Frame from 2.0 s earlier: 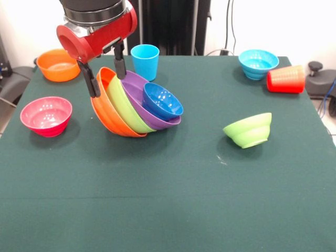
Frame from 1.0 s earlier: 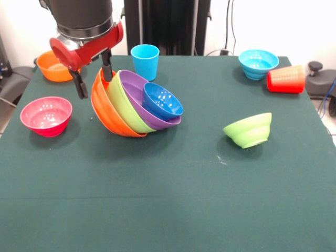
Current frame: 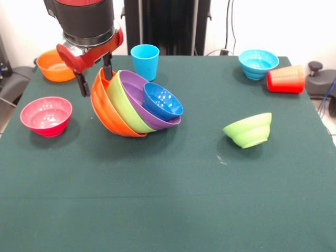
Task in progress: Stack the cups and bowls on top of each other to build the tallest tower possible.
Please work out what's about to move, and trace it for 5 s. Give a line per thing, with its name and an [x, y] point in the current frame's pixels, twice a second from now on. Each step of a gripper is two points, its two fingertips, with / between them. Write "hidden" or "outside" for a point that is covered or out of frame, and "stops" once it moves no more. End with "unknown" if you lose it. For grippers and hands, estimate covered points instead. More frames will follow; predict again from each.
gripper: [108, 80]/[92, 92] [118, 85]/[103, 98] [125, 89]/[111, 101] [122, 88]/[108, 100] [119, 88]/[105, 100] [119, 88]/[105, 100] [119, 87]/[105, 100] [118, 87]/[104, 100] [113, 86]/[99, 99] [101, 83]/[86, 95] [104, 86]/[89, 97]

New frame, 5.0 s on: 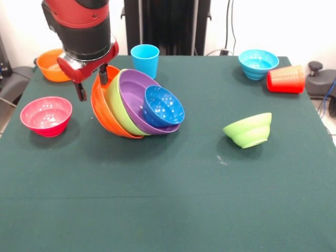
large orange bowl: [117, 103] [118, 103] [118, 104] [118, 103] [116, 103] [113, 103] [109, 104] [111, 102] [105, 103] [103, 103] [106, 103]
large green bowl: [131, 103] [132, 103] [133, 102] [132, 102] [129, 103] [125, 103] [119, 105] [122, 102] [111, 107] [106, 109] [110, 107]
purple bowl: [148, 102] [149, 102] [148, 100] [149, 101] [146, 102] [139, 103] [127, 106] [130, 102] [116, 112] [108, 114] [112, 113]
dark blue bowl: [163, 107] [164, 106] [162, 100] [163, 103] [161, 105] [155, 107] [145, 111] [147, 106] [128, 121] [115, 125] [120, 123]
gripper: [104, 86]/[89, 97] [109, 90]/[95, 102] [107, 93]/[93, 104] [105, 93]/[91, 104] [102, 92]/[88, 103] [92, 89]/[77, 100] [81, 96]/[66, 106] [83, 108]/[68, 118] [80, 109]/[64, 118] [81, 105]/[66, 114] [83, 106]/[68, 115]

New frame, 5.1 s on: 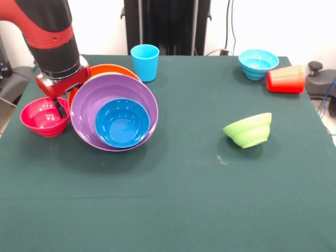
large orange bowl: [107, 102] [111, 102] [114, 104] [115, 104] [118, 104] [123, 103] [123, 100] [121, 99] [119, 98] stops
large green bowl: [111, 107] [118, 107] [121, 109] [120, 110] [122, 110] [128, 108] [126, 105] [123, 103] [120, 100] stops
purple bowl: [114, 112] [123, 111] [128, 114] [124, 117] [126, 117] [131, 115] [128, 112] [123, 109] [120, 104] [120, 99] [121, 98]
dark blue bowl: [122, 123] [134, 122] [140, 125] [132, 130] [133, 130] [139, 128] [134, 123] [129, 119] [124, 112] [123, 104] [125, 104]
gripper: [84, 106]/[69, 115] [88, 106]/[73, 115] [92, 97]/[77, 107] [91, 94]/[76, 103] [96, 93]/[82, 103] [101, 90]/[87, 99] [101, 87]/[87, 96] [100, 89]/[85, 96] [97, 92]/[83, 98] stops

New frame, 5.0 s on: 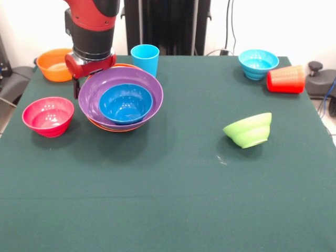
large orange bowl: [118, 98] [117, 98] [116, 98] [117, 98] [118, 98] [120, 99] [121, 99] [121, 99] [122, 99] [123, 99] [125, 99]
large green bowl: [119, 98] [118, 98] [118, 98] [119, 97] [120, 96] [121, 95] [122, 95] [122, 95] [122, 95] [124, 96] [130, 100]
purple bowl: [121, 98] [119, 98] [119, 97] [120, 95] [121, 93] [122, 90] [123, 89] [122, 89] [121, 90] [125, 92] [133, 98]
dark blue bowl: [125, 104] [124, 103] [124, 101] [125, 97] [126, 93] [127, 88] [128, 86] [127, 87] [126, 88] [129, 92] [139, 101]
gripper: [97, 92]/[83, 97] [97, 92]/[82, 97] [95, 92]/[81, 97] [96, 92]/[82, 97] [97, 93]/[83, 97] [100, 95]/[86, 99] [103, 96]/[88, 99] [104, 97]/[89, 99] [105, 97]/[89, 100] [110, 96]/[94, 99] [110, 93]/[93, 96]

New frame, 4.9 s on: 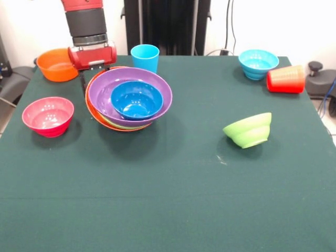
large orange bowl: [123, 99] [135, 102] [151, 103] [157, 103] [156, 103] [151, 99] [147, 95] [146, 93] [148, 91] [146, 94] [146, 95]
large green bowl: [127, 99] [140, 102] [155, 100] [160, 98] [160, 99] [154, 94] [150, 90] stops
purple bowl: [130, 97] [143, 100] [157, 94] [163, 92] [162, 92] [155, 89] [151, 85] [150, 83] [152, 83] [149, 82] [149, 82]
dark blue bowl: [136, 100] [149, 102] [162, 93] [167, 90] [166, 91] [159, 87] [154, 83] [154, 82] [156, 82] [151, 81] [152, 82]
gripper: [110, 93]/[93, 96] [126, 95]/[110, 100] [137, 98]/[123, 103] [144, 101]/[130, 105] [144, 101]/[130, 105] [140, 97]/[125, 101] [136, 92]/[122, 96] [136, 88]/[122, 92] [132, 75]/[117, 80] [124, 68]/[109, 73] [123, 68]/[108, 72]

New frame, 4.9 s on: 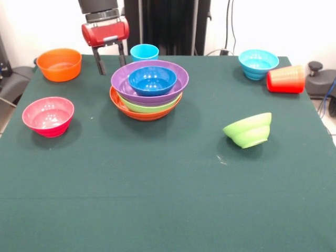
gripper: [124, 69]/[109, 73] [114, 59]/[98, 63] [107, 54]/[90, 57] [97, 42]/[80, 45] [68, 8]/[49, 12] [50, 5]/[28, 9] [50, 6]/[29, 11] [54, 7]/[35, 13] [54, 14]/[37, 21] [65, 32]/[50, 40] [64, 44]/[49, 52]

